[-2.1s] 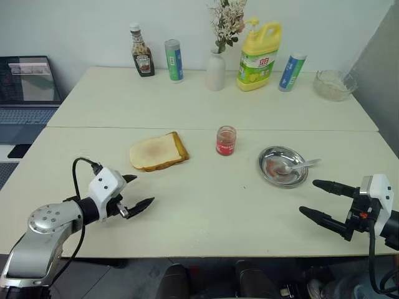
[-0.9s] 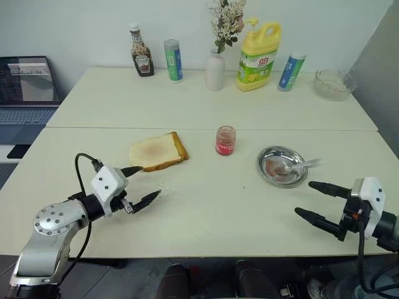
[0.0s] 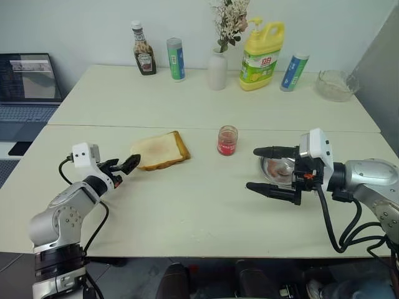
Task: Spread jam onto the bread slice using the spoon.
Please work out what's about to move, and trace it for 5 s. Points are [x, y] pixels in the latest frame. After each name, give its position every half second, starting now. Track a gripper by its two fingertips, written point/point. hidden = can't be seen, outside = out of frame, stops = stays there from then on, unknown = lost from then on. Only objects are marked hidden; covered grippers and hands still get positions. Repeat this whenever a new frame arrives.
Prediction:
white bread slice: [155, 151] [154, 150] [153, 149] [192, 166] [220, 213] [228, 204] [227, 196] stops
left gripper: [119, 159]/[140, 155] [126, 158]/[138, 153] [132, 154]/[135, 150] [182, 155]/[185, 155] [209, 189]/[214, 194] [218, 178]/[221, 183] [217, 166]/[220, 176] [207, 152]/[213, 174] [192, 162]/[199, 195] [203, 177]/[204, 217] [210, 173]/[212, 213]
right gripper: [253, 151]/[246, 185] [253, 153]/[246, 187] [254, 156]/[246, 189] [269, 162]/[261, 195] [280, 188]/[275, 225] [272, 194]/[267, 232] [268, 193]/[262, 230] [280, 184]/[269, 217] [325, 161]/[297, 174] [331, 179]/[310, 179] [311, 158]/[309, 160]

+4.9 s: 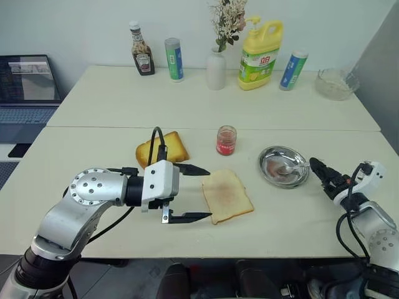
metal spoon: [296, 166] [296, 166] [297, 162] [297, 160] [299, 157] [296, 146] [269, 135] [243, 123] [228, 125] [227, 133] [228, 133]
left gripper: [211, 174]/[213, 214] [207, 171]/[210, 209] [207, 168]/[211, 205] [205, 162]/[212, 196] [202, 155]/[212, 188] [193, 146]/[207, 175] [186, 142]/[202, 169] [179, 137]/[198, 163] stops
right gripper: [312, 159]/[310, 161] [306, 153]/[304, 155] [310, 151]/[308, 153] [311, 149]/[309, 151] [314, 144]/[312, 147] [311, 132]/[309, 135] [278, 120]/[276, 123] [246, 108]/[244, 111] [224, 111]/[223, 115] [223, 120]/[221, 123] [226, 119]/[224, 122]

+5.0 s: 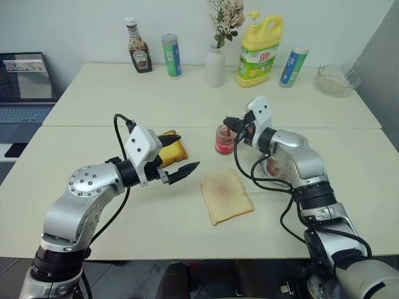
metal spoon: [228, 133] [229, 128] [230, 123] [235, 117] [239, 118] [241, 114] [233, 113] [219, 163] [217, 171] [219, 176] [220, 176]
left gripper: [182, 136]/[200, 162] [181, 136]/[199, 162] [181, 136]/[199, 161] [180, 137]/[198, 162] [180, 137]/[198, 163] [180, 138]/[198, 164] [178, 155]/[193, 183] [173, 189]/[185, 220] [181, 179]/[193, 211] [185, 179]/[196, 211] [186, 181]/[196, 214]
right gripper: [226, 119]/[224, 122] [229, 113]/[228, 116] [234, 107]/[233, 110] [242, 103]/[240, 106] [249, 102]/[247, 105] [255, 98]/[253, 101] [243, 92]/[241, 95] [221, 142]/[219, 145] [214, 154]/[213, 158] [216, 161]/[214, 165] [216, 163]/[214, 168]

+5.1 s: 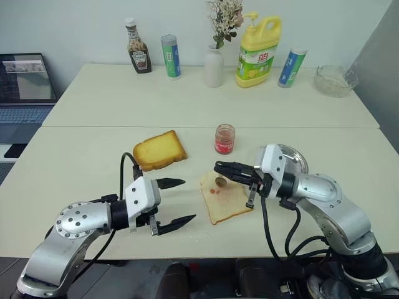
metal spoon: [221, 176] [227, 169] [227, 170] [219, 179] [225, 182] [231, 185] [235, 180] [232, 187] [230, 186] [226, 178] [233, 183]
left gripper: [186, 181]/[196, 215] [187, 182]/[197, 215] [186, 182]/[196, 215] [185, 179]/[195, 211] [186, 181]/[196, 214] [188, 183]/[196, 216] [188, 185]/[196, 220] [188, 190]/[194, 226] [183, 193]/[189, 228] [178, 196]/[183, 229] [183, 195]/[188, 229]
right gripper: [216, 164]/[214, 168] [226, 154]/[224, 158] [235, 151]/[233, 153] [227, 160]/[225, 163] [233, 163]/[231, 165] [239, 166]/[238, 168] [243, 162]/[241, 164] [240, 167]/[239, 170] [238, 165]/[236, 168] [235, 159]/[233, 161] [242, 163]/[240, 165]

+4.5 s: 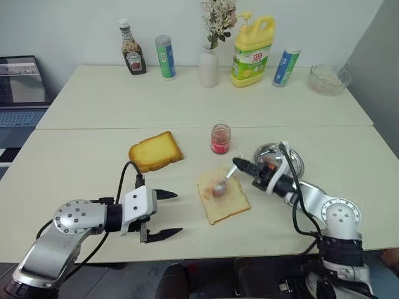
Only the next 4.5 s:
metal spoon: [226, 178] [233, 183] [239, 185] [258, 166] [292, 151] [303, 158] [302, 162] [299, 166] stops
left gripper: [178, 196]/[183, 229] [183, 195]/[188, 229] [187, 192]/[192, 226] [197, 174]/[203, 209] [224, 161]/[229, 197] [250, 158]/[254, 194] [256, 155]/[261, 191] [256, 154]/[262, 188] [243, 151]/[249, 185] [186, 146]/[198, 174]
right gripper: [235, 159]/[233, 161] [242, 163]/[240, 165] [248, 164]/[246, 167] [270, 147]/[267, 150] [307, 136]/[305, 139] [319, 145]/[318, 148] [318, 152]/[316, 154] [318, 156]/[311, 157] [327, 154]/[304, 157] [317, 158]/[296, 176]

